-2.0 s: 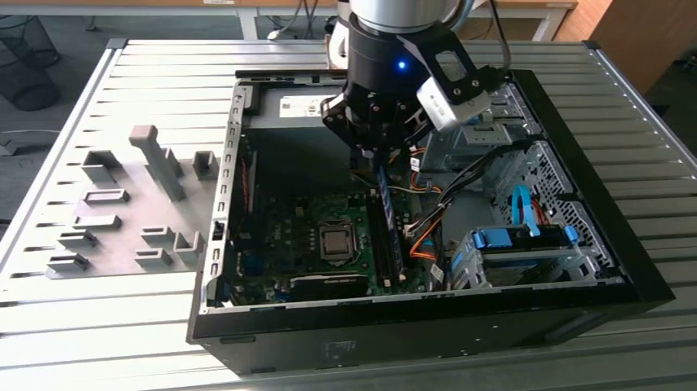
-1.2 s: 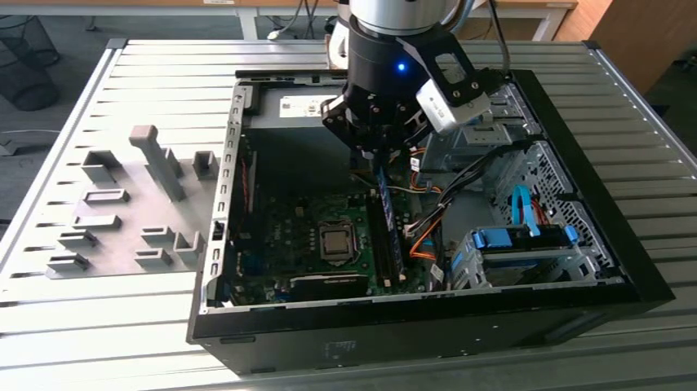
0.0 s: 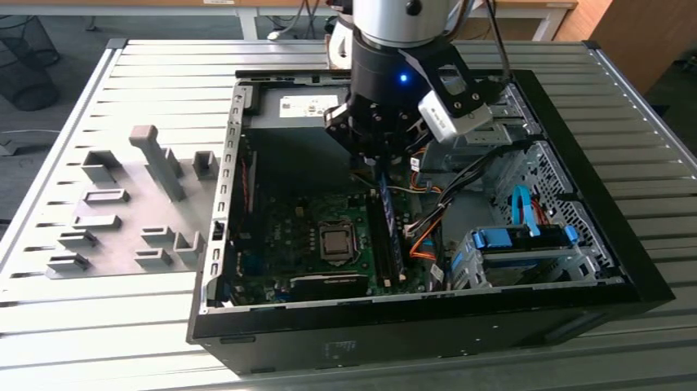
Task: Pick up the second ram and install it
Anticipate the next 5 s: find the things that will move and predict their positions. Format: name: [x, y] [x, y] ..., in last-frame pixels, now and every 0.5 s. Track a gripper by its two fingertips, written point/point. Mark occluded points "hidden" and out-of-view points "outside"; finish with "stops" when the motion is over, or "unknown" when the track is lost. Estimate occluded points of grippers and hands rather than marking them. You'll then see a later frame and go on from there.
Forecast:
RAM stick: [386, 191] [387, 197] [387, 200] [387, 203] [387, 203] [387, 205] [387, 206] [387, 206] stops
gripper: [381, 182]/[377, 182] [383, 187]/[380, 187] [382, 192]/[379, 192] [382, 195]/[379, 195] [382, 195]/[379, 195] [382, 196]/[379, 196] [382, 197]/[378, 198] [382, 198]/[378, 198] [382, 198]/[378, 198] [382, 200]/[379, 200] [382, 204]/[378, 204]

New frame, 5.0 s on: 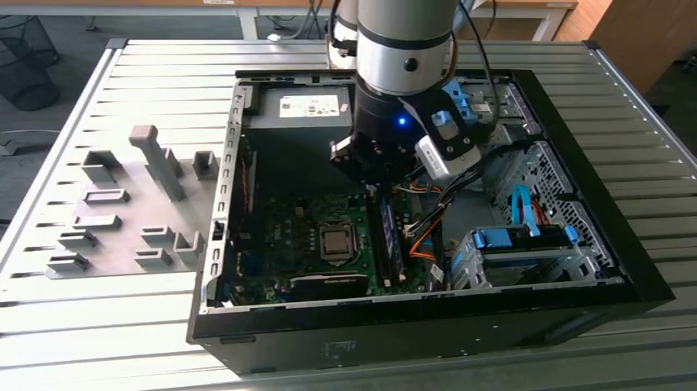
RAM stick: [388, 212] [388, 215] [388, 219] [389, 222] [389, 223] [389, 224] [390, 225] stops
gripper: [382, 204]/[378, 204] [381, 208]/[378, 208] [381, 212]/[378, 212] [381, 217]/[378, 217] [381, 217]/[378, 217] [381, 217]/[378, 217] [381, 218]/[378, 218] [384, 221]/[380, 222] stops

